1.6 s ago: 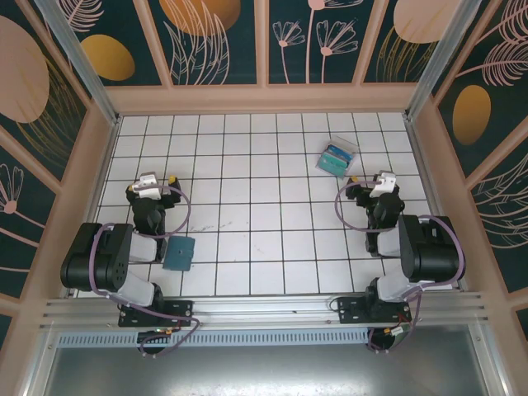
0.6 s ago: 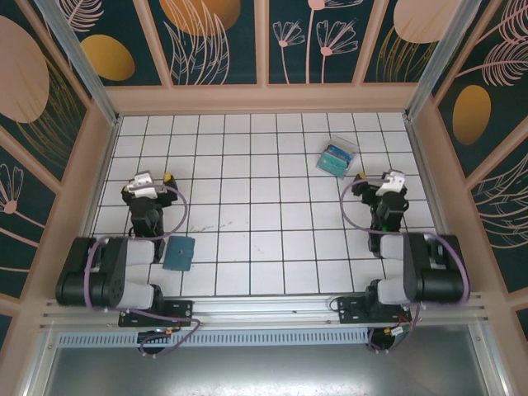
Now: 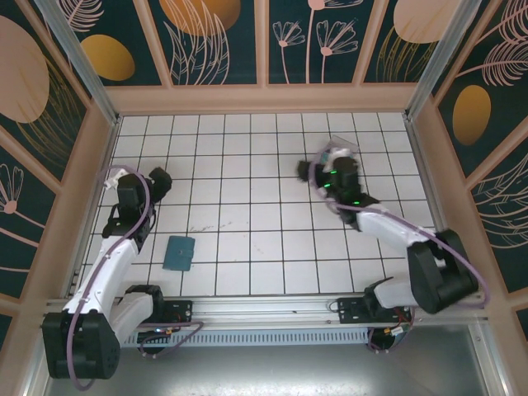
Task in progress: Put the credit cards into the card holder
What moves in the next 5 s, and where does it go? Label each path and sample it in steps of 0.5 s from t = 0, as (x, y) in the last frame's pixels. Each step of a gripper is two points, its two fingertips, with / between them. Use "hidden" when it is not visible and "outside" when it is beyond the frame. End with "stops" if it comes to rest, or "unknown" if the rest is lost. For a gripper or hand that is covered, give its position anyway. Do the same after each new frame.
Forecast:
blue card holder wallet: (179, 253) (193, 256) (206, 259) (219, 262) (217, 266) (226, 252) (247, 220) (254, 216) (254, 215) (255, 191) (258, 167)
robot's left gripper: (138, 194)/(158, 174) (161, 248)/(178, 229) (207, 240)/(218, 223) (204, 230)/(217, 216) (172, 232)/(186, 216) (186, 225)/(200, 210) (213, 187)/(232, 186) (227, 189)/(240, 212) (244, 213)/(245, 218) (249, 194)/(250, 194) (250, 170)/(251, 170)
robot's right gripper: (304, 161)/(326, 165) (236, 212)/(252, 202) (236, 209)/(253, 201) (232, 236)/(242, 231) (227, 257)/(230, 254) (237, 241)/(237, 241) (256, 218)/(256, 218) (266, 214)/(266, 214) (262, 213)/(262, 213) (270, 195)/(283, 181) (274, 167)/(283, 170)

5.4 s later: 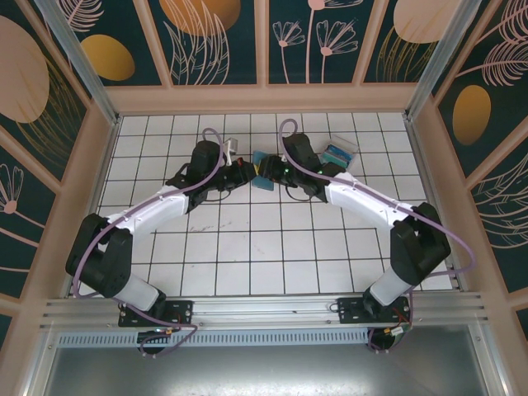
blue card holder wallet: (263, 171) (262, 173) (261, 176) (263, 179) (272, 196) (273, 200) (271, 200) (266, 201) (265, 201) (261, 202) (258, 203)
robot's left gripper: (257, 171)/(258, 171) (256, 174)/(256, 173) (256, 176)/(256, 176) (255, 177)/(256, 177) (260, 200)/(267, 197) (249, 198)/(258, 193) (247, 196)/(256, 191) (243, 202)/(252, 197) (242, 193)/(252, 188) (249, 190)/(258, 185) (245, 196)/(247, 195)
robot's right gripper: (262, 169)/(271, 172) (263, 170)/(270, 173) (268, 172)/(268, 172) (287, 180)/(287, 180) (288, 185)/(288, 185) (280, 185)/(280, 185) (273, 184)/(273, 184) stops

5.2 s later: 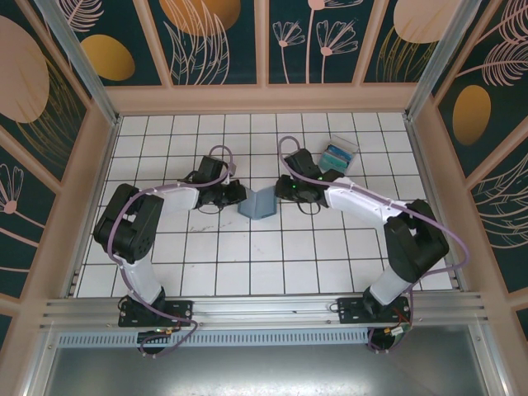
clear plastic card box: (337, 158) (337, 158) (337, 158) (337, 158) (337, 158) (337, 158) (332, 162) (327, 167) (325, 166) (320, 166) (316, 166)
blue credit card: (339, 153) (339, 153) (339, 153) (339, 153) (339, 153) (339, 153) (334, 158) (329, 163) (327, 163) (323, 163) (321, 162)
robot's right gripper: (280, 190)/(289, 192) (266, 176)/(273, 177) (279, 191)/(283, 192) (295, 201)/(302, 202) (325, 136)/(338, 137) (327, 140)/(346, 137) (335, 151)/(351, 151) (328, 160)/(342, 165) (327, 152)/(340, 156) (321, 157)/(329, 159) (324, 158)/(324, 158)

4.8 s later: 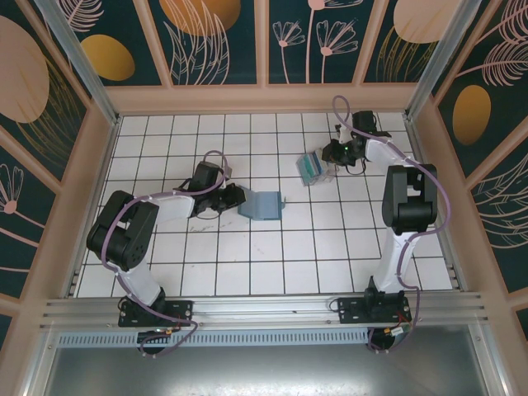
orange credit card: hidden (327, 160) (299, 177) (298, 200) (300, 201) (300, 201) (300, 201) (300, 201) (300, 201) (300, 201) hidden
blue credit card: (318, 163) (325, 160) (302, 174) (318, 171) (337, 152) (313, 167) (277, 202) (270, 214) (269, 213) (267, 211) (261, 211)
robot's right gripper: (322, 158)/(325, 159) (327, 158)/(327, 158) (305, 168)/(306, 168) (323, 170)/(323, 170) (342, 151)/(342, 151) (316, 168)/(316, 168) (280, 204)/(280, 204) (275, 213)/(275, 213) (276, 211)/(276, 211) (273, 210)/(273, 210) (268, 211)/(268, 211)

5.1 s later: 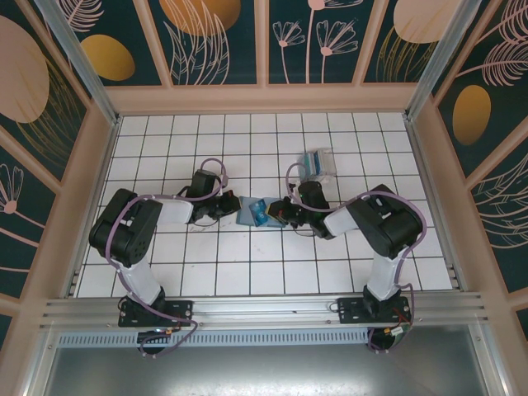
blue credit card: (259, 212) (262, 209) (259, 210) (257, 210) (251, 211) stops
robot's right gripper: (267, 211)/(267, 211) (269, 208)/(269, 208) (265, 209)/(266, 210) (266, 213)/(266, 213) (258, 214)/(259, 214) (257, 215)/(257, 215) (254, 214)/(256, 215) (261, 205)/(271, 207) (264, 214)/(276, 215) (259, 214)/(269, 216) (261, 213)/(274, 214)

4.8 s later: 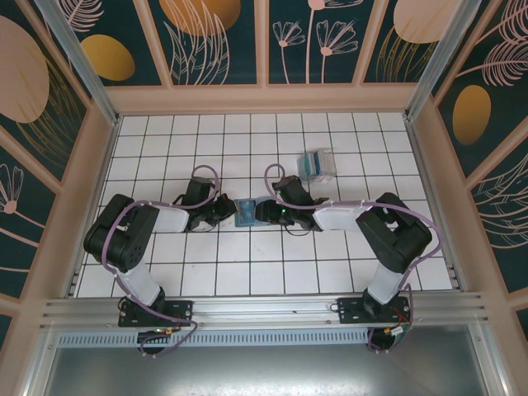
robot's right gripper: (257, 214)/(268, 216) (267, 214)/(280, 214) (266, 216)/(277, 216) (265, 213)/(275, 213) (265, 213)/(275, 213) (252, 208)/(258, 208) (249, 215)/(255, 215) (252, 216)/(254, 216) (252, 213)/(253, 214) stops

